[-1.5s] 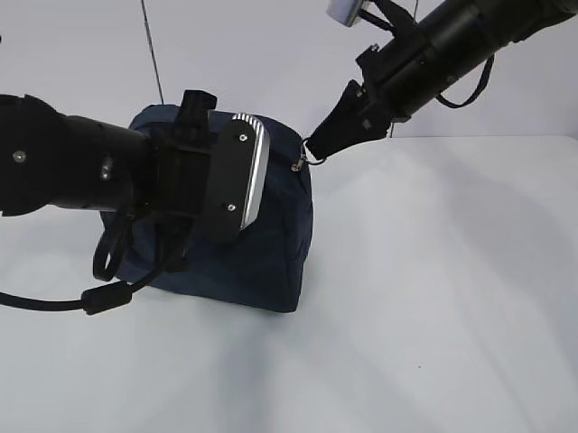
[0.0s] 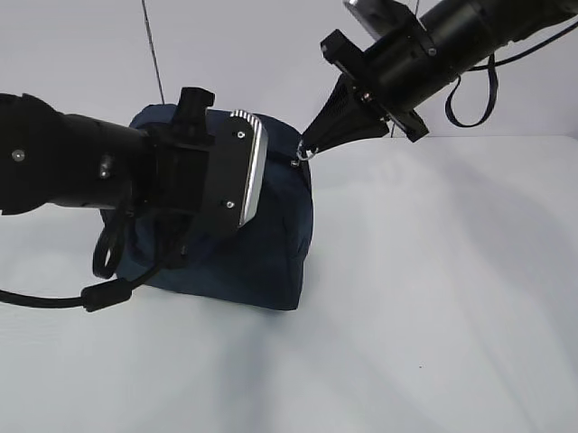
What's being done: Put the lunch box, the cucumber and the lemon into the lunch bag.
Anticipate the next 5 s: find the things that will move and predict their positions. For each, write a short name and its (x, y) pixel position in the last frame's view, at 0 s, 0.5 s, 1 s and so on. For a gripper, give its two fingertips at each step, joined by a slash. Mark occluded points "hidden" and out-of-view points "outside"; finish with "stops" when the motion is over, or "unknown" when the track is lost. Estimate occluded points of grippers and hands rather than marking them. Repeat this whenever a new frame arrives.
navy blue lunch bag: (213, 207) (215, 207) (217, 206) (218, 205) (217, 205) (218, 203) (223, 202) (227, 201) (225, 196) stops
robot's left gripper: (247, 185)/(247, 185) (247, 185)/(247, 185) (246, 185)/(246, 185) (232, 179)/(232, 179) (231, 178)/(231, 178) (225, 176)/(225, 176) (219, 173)/(219, 173) (219, 173)/(219, 173) (199, 165)/(199, 165) (190, 151)/(190, 151) (181, 152)/(182, 170)
robot's right gripper: (310, 145)/(311, 145) (326, 138)/(326, 139) (335, 159)/(335, 160) (340, 171)/(340, 171) (318, 147)/(318, 147) (339, 166)/(339, 167) (358, 188)/(358, 188) (337, 184)/(337, 184) (338, 169)/(338, 169) stops

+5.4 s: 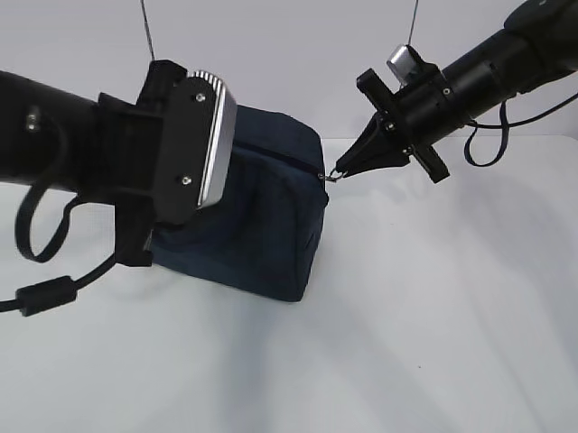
navy blue lunch bag: (226, 196) (226, 196) (225, 196) (224, 195) (222, 194) (219, 195) (218, 196) (218, 196) (216, 195) (214, 193) (213, 190)
robot's left gripper: (231, 157)/(225, 201) (243, 145)/(236, 185) (268, 141)/(261, 176) (268, 156)/(268, 156) (252, 152)/(252, 152) (250, 154)/(250, 154) (250, 153)/(250, 153) (249, 153)/(249, 153) (248, 150)/(248, 150) (251, 146)/(251, 146) (249, 135)/(249, 135)
robot's right gripper: (342, 171)/(342, 171) (342, 171)/(342, 171) (342, 171)/(342, 171) (342, 171)/(342, 171) (347, 177)/(348, 177) (357, 192)/(358, 192) (349, 216)/(349, 216) (342, 222)/(343, 223) (326, 208)/(326, 208) (321, 176)/(343, 188) (377, 155)/(392, 142)

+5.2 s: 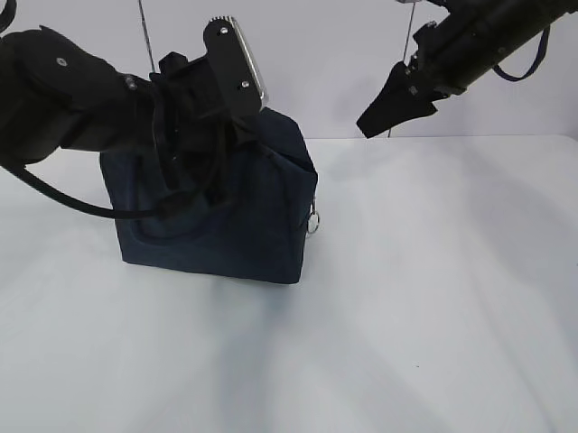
robot's left gripper: (250, 135)/(250, 135) (250, 135)/(250, 135) (235, 80)/(244, 92) (207, 24)/(235, 37) (185, 16)/(210, 30) (66, 55)/(88, 66) outside outside outside stops
robot's right gripper: (364, 132)/(378, 119) (352, 159)/(363, 147) (349, 155)/(360, 143) (359, 104)/(371, 90) (403, 55)/(419, 36) (468, 47)/(484, 22) (569, 135)/outside outside outside stops

